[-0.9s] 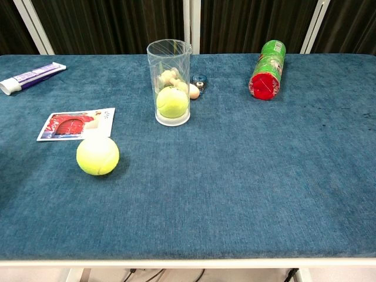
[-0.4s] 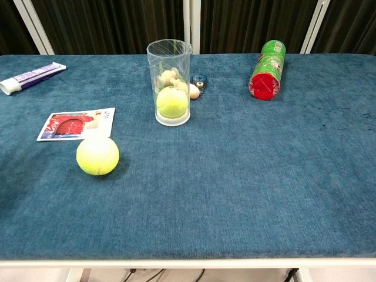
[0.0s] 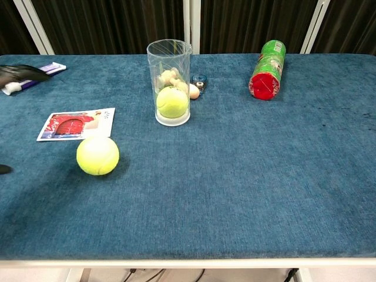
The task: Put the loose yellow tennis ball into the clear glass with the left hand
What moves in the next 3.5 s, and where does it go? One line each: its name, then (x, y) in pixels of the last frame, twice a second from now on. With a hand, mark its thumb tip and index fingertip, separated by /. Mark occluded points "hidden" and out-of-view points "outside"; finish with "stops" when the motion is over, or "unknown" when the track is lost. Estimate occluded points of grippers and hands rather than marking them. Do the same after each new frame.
yellow tennis ball: (98, 156) (98, 156) (98, 156) (87, 140) (90, 22) (155, 8) (159, 19) (172, 76)
white and black robot hand: (11, 169)/(50, 77) (86, 184)/(129, 110) (96, 183)/(130, 140) (96, 163)/(111, 136) (100, 48)/(118, 23) (159, 32)/(174, 5) (164, 43)/(180, 18) (162, 47)/(189, 8)

